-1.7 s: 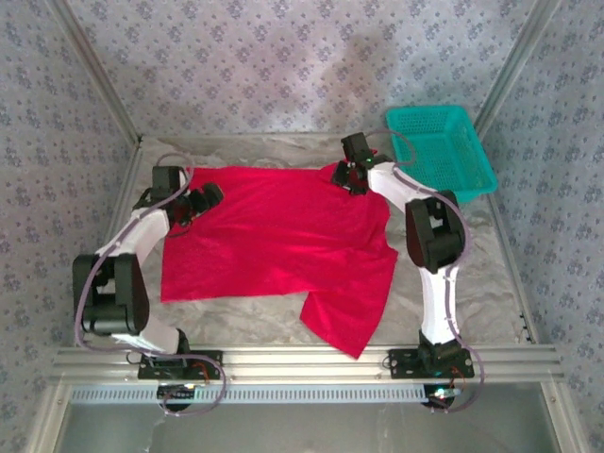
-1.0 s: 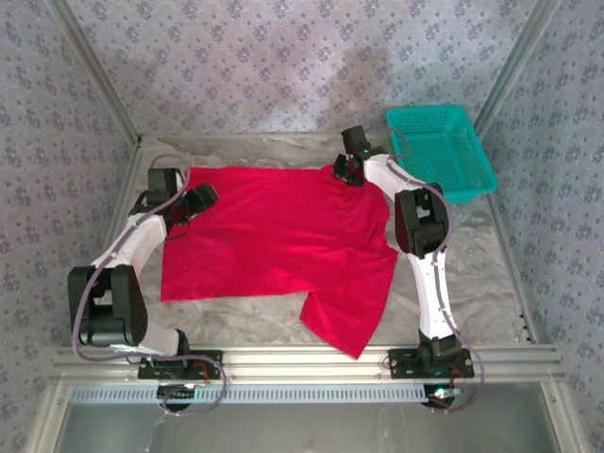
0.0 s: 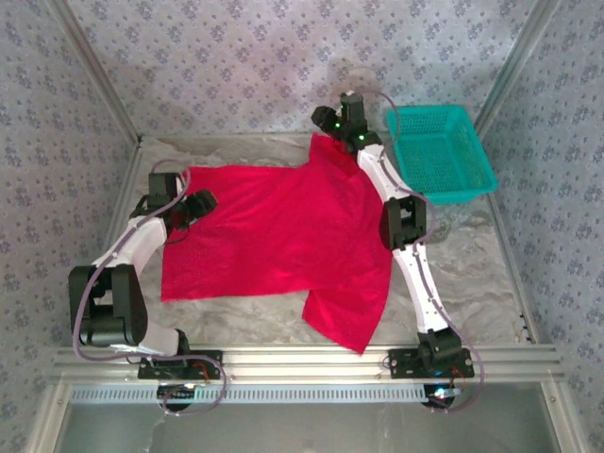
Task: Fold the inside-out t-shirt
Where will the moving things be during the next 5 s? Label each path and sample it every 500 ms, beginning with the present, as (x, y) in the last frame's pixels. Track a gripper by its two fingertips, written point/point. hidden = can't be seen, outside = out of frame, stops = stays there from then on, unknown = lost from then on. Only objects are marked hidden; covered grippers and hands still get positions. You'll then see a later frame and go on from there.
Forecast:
red t-shirt: (285, 236) (284, 228) (284, 220) (283, 215) stops
robot's left gripper: (194, 215)/(211, 202) (197, 212)/(213, 199) (194, 201)/(207, 185) (193, 182)/(206, 167) (165, 222)/(177, 208) (172, 265)/(176, 257) (173, 261)/(173, 261) (162, 268)/(172, 253) (171, 264)/(171, 264) (170, 265)/(170, 265) (163, 260)/(163, 260)
robot's right gripper: (316, 114)/(325, 120) (322, 158)/(340, 168) (337, 172)/(357, 181) (346, 148)/(364, 160) (346, 189)/(365, 194) (360, 245)/(379, 249) (348, 292)/(365, 294) (347, 299)/(366, 301) (348, 300)/(366, 302) (343, 315)/(363, 316) (361, 309)/(361, 309)

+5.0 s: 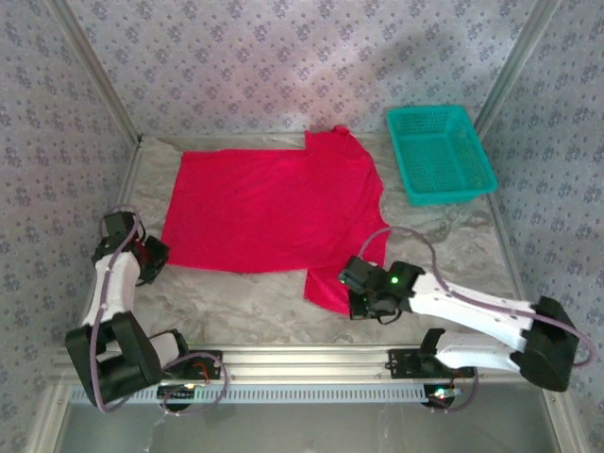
red t-shirt: (282, 215) (281, 213) (280, 210) (280, 203) (279, 200) stops
robot's left gripper: (163, 261)/(163, 261) (160, 259)/(160, 259) (165, 235)/(165, 235) (165, 226)/(165, 226) (168, 216)/(168, 216) (169, 216)/(184, 204) (186, 229)/(199, 218) (185, 225)/(197, 215) (186, 225)/(196, 216) (187, 225)/(197, 216) (197, 225)/(206, 216)
robot's right gripper: (361, 310)/(361, 310) (374, 285)/(374, 285) (363, 212)/(363, 212) (362, 188)/(362, 188) (351, 177)/(351, 177) (337, 190)/(353, 193) (315, 214)/(331, 219) (321, 215)/(330, 218) (314, 196)/(314, 196) (298, 191)/(312, 191) (317, 197)/(334, 198)

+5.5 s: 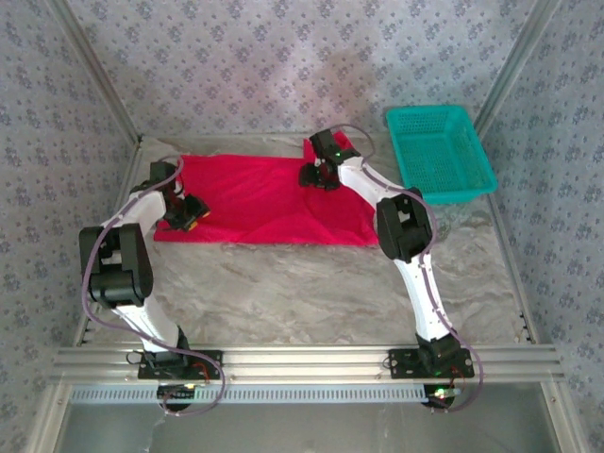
red t-shirt: (277, 196) (279, 210) (281, 224) (282, 241) (282, 241) (283, 240) (284, 239) (284, 238) (282, 243) (279, 253) (278, 256)
robot's left gripper: (196, 222)/(206, 214) (201, 207)/(209, 199) (205, 230)/(212, 222) (195, 247)/(206, 235) (180, 192)/(189, 183) (187, 194)/(191, 190) (187, 194)/(187, 194) (183, 190)/(183, 190) (176, 197)/(176, 197) (166, 219)/(166, 219) (164, 234)/(164, 234)
robot's right gripper: (305, 181)/(322, 183) (317, 202)/(336, 203) (332, 224)/(351, 226) (334, 234)/(356, 235) (345, 170)/(365, 174) (348, 164)/(367, 169) (357, 167)/(357, 167) (359, 149)/(359, 149) (364, 174)/(364, 174) (374, 217)/(374, 217) (382, 244)/(382, 244)

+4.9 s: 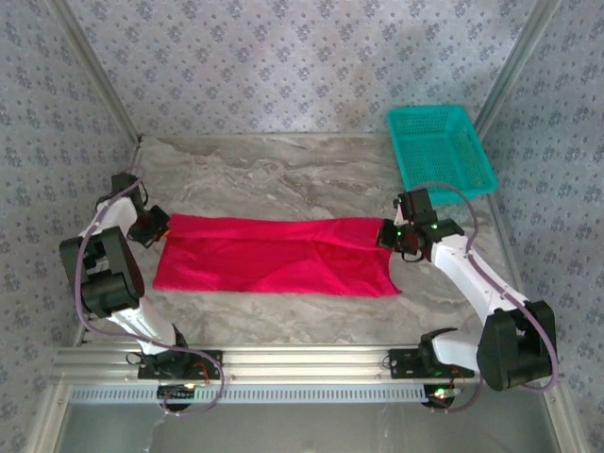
robot's left gripper: (165, 233)/(165, 233) (161, 251)/(172, 240) (168, 220)/(181, 209) (173, 225)/(183, 216) (175, 225)/(184, 217) (188, 222)/(196, 214) (183, 230)/(189, 222) (177, 226)/(184, 217) (178, 229)/(185, 220) (193, 232)/(201, 224) (168, 220)/(172, 211)
robot's right gripper: (381, 238)/(381, 238) (380, 262)/(390, 266) (336, 231)/(353, 232) (329, 234)/(329, 234) (315, 282)/(330, 280) (322, 227)/(342, 232) (337, 242)/(363, 250) (357, 258)/(389, 263) (363, 260)/(371, 262) (380, 248)/(382, 248) (335, 218)/(337, 218)

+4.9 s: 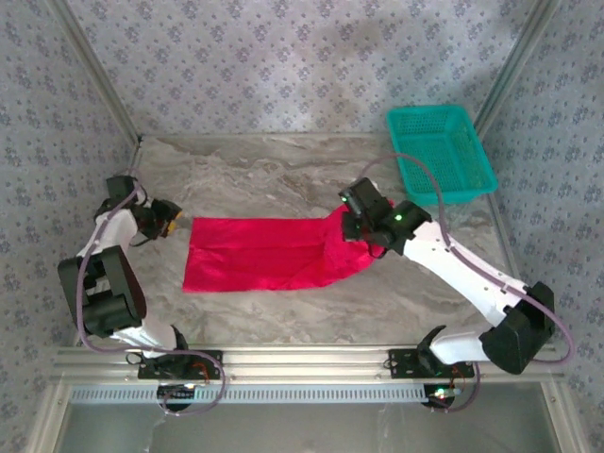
red t-shirt: (281, 251) (256, 249) (248, 253) (246, 255) (247, 255) (247, 255) (248, 254) (258, 252) (267, 252) (271, 253) (272, 249)
robot's left gripper: (175, 223)/(180, 214) (158, 218)/(161, 208) (150, 217)/(152, 207) (176, 217)/(182, 207) (258, 224)/(266, 218) (238, 262)/(244, 255) (205, 256)/(212, 248) (225, 255)/(233, 249) (249, 200)/(260, 195) (213, 210)/(227, 200) (229, 210)/(229, 210)
robot's right gripper: (354, 224)/(356, 224) (268, 222)/(270, 222) (217, 241)/(231, 237) (254, 239)/(263, 237) (291, 234)/(292, 234) (295, 233)/(295, 233) (290, 228)/(292, 228) (296, 240)/(297, 240) (296, 266)/(306, 265) (280, 206)/(296, 203) (288, 206)/(288, 206)

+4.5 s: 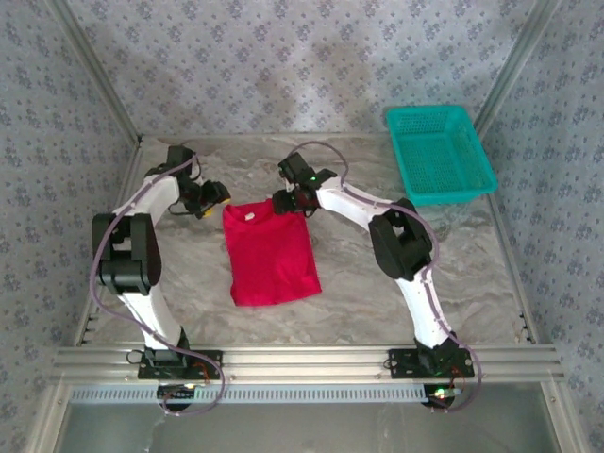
red t-shirt: (271, 253) (272, 249) (273, 244) (273, 245) (277, 243) (280, 240) (280, 240) (280, 240) (281, 235) (280, 210) (275, 163)
robot's left gripper: (214, 210)/(227, 200) (229, 210)/(229, 210) (231, 197)/(234, 194) (204, 205)/(222, 190) (196, 212)/(209, 196) (226, 208)/(240, 198) (239, 204)/(251, 197) (244, 203)/(251, 199) (248, 199)/(248, 199) (244, 172)/(244, 172) (234, 125)/(234, 125)
robot's right gripper: (280, 207)/(296, 204) (288, 206)/(288, 206) (296, 193)/(304, 192) (289, 200)/(312, 198) (299, 206)/(300, 206) (308, 202)/(308, 202) (307, 203)/(308, 203) (308, 203)/(308, 203) (308, 201)/(308, 201) (308, 173)/(308, 173) (308, 130)/(309, 130)

